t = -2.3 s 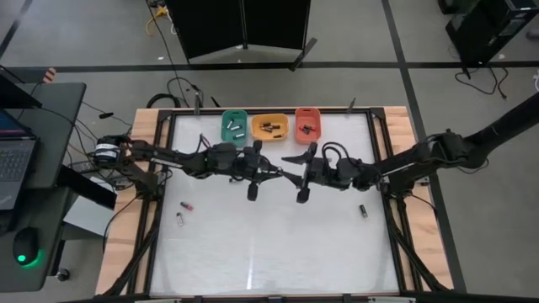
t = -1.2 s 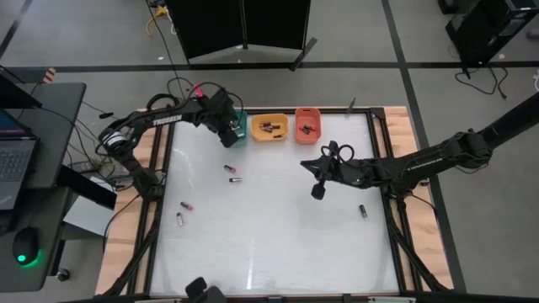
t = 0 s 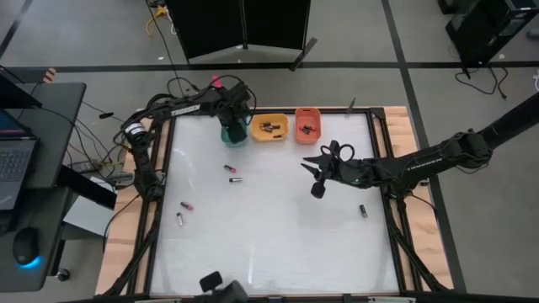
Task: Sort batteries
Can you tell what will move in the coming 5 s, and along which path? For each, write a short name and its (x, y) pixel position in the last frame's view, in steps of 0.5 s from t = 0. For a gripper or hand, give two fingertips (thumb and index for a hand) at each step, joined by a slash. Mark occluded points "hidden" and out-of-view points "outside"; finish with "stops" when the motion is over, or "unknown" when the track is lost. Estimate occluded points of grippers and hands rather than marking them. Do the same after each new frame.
black battery: (363, 210) hidden hidden hidden hidden hidden hidden hidden hidden hidden (278, 130)
robot's left gripper: (233, 125)/(236, 131) (239, 146)/(240, 147) (242, 174)/(242, 174) (245, 174)/(245, 174) (245, 174)/(245, 174) (248, 171)/(248, 172) (258, 172)/(258, 172) (258, 171)/(258, 171) (258, 171)/(258, 172) (258, 171)/(258, 172) (252, 176)/(252, 177)
robot's right gripper: (301, 164)/(303, 159) (309, 173)/(309, 173) (327, 199)/(327, 198) (358, 214)/(365, 209) (360, 212)/(366, 209) (345, 208)/(347, 206) (299, 170)/(300, 167) (274, 132)/(274, 130) (276, 132)/(276, 130) (276, 134)/(276, 128) (273, 144)/(273, 143)

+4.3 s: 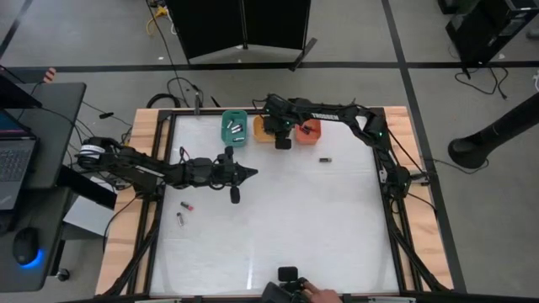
red and black battery: hidden hidden hidden (230, 168) (230, 168) (230, 168) (230, 168) (238, 165) (265, 159) (272, 165) (277, 166)
robot's left gripper: (258, 172)/(258, 172) (257, 175)/(257, 175) (241, 174)/(241, 174) (227, 168)/(227, 168) (226, 165)/(226, 172) (226, 166)/(227, 173) (231, 166)/(232, 173) (231, 167)/(231, 169) (267, 159)/(267, 161) (273, 165)/(273, 167) (277, 166)/(277, 169)
robot's right gripper: (277, 135)/(277, 131) (274, 134)/(274, 130) (276, 164)/(276, 164) (288, 177)/(288, 176) (287, 177)/(288, 176) (287, 179)/(288, 178) (288, 179)/(288, 179) (294, 181)/(294, 180) (285, 177)/(285, 175) (277, 170)/(279, 163) (274, 171)/(276, 163)

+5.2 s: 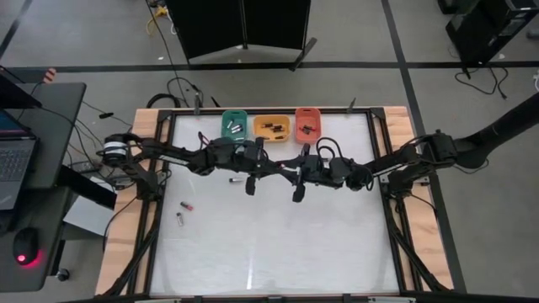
hand on the right: outside outside outside outside outside (352, 295)/(349, 284) (351, 284)/(346, 272) (351, 285)/(347, 273) (350, 283)/(346, 270) (349, 282)/(344, 268) outside
robot's right gripper: (275, 170)/(276, 164) (275, 168)/(276, 165) (277, 165)/(277, 161) (285, 149)/(287, 146) (304, 118)/(306, 117) stops

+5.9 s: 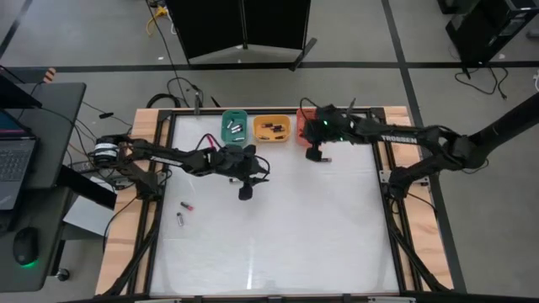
robot's left gripper: (269, 174)/(269, 181) (229, 204)/(228, 210) (205, 234)/(210, 237) (178, 231)/(185, 231) (177, 224)/(184, 224) (176, 220)/(183, 221) (178, 228)/(180, 228) (200, 225)/(202, 225) (221, 189)/(222, 191) (228, 138)/(229, 140) (232, 123)/(233, 124)
robot's right gripper: (300, 136)/(300, 136) (298, 154)/(298, 154) (296, 159)/(296, 158) stops

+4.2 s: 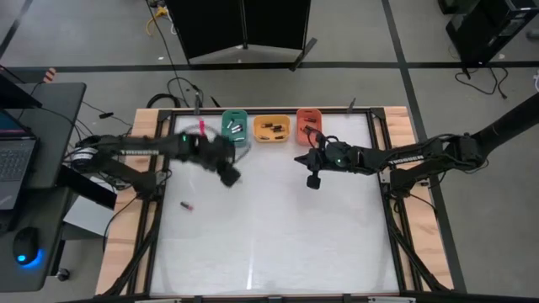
robot's left gripper: (228, 168)/(230, 169) (229, 126)/(231, 128) (235, 123)/(236, 124) (236, 123)/(237, 125) (236, 123)/(238, 126) (236, 123)/(238, 126) (235, 123)/(237, 126) (238, 117)/(238, 117) (251, 136)/(252, 137) (251, 149)/(251, 149) (251, 151)/(251, 151)
robot's right gripper: (295, 160)/(295, 160) (294, 159)/(294, 158) (293, 161)/(293, 160) (292, 161)/(293, 161) (292, 162)/(293, 161) (291, 162)/(292, 159) (291, 163)/(293, 158) (293, 161)/(293, 161) (286, 177)/(286, 177) (297, 180)/(297, 180) (321, 166)/(321, 166)

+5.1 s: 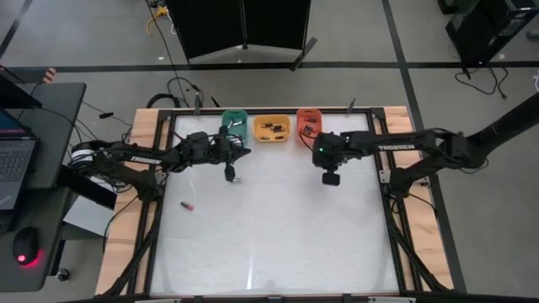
robot's right gripper: (322, 166)/(322, 164) (325, 163)/(325, 156) (325, 162)/(325, 158) (324, 163)/(324, 160) (323, 164)/(324, 160) (320, 164)/(320, 161) (290, 146)/(291, 143) (274, 131)/(274, 128) (282, 132)/(282, 130) (283, 135)/(283, 130) (280, 131)/(280, 131)

